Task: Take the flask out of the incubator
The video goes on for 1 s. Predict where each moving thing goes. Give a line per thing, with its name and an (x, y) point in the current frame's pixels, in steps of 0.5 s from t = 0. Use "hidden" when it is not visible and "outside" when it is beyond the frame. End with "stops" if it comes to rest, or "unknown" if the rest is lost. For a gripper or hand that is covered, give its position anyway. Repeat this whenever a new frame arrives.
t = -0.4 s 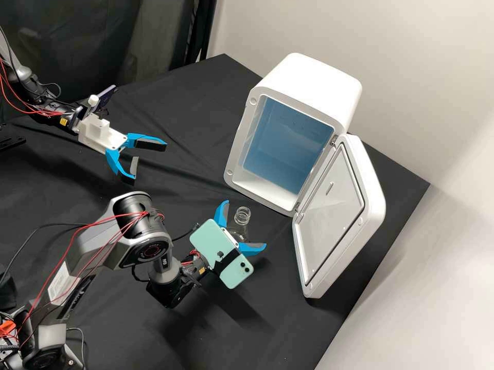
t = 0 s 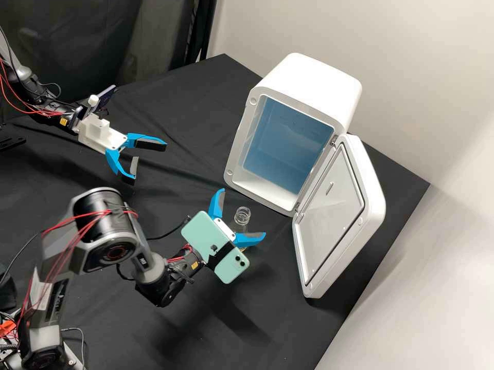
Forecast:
robot's right gripper: (240, 223) (221, 201) unknown

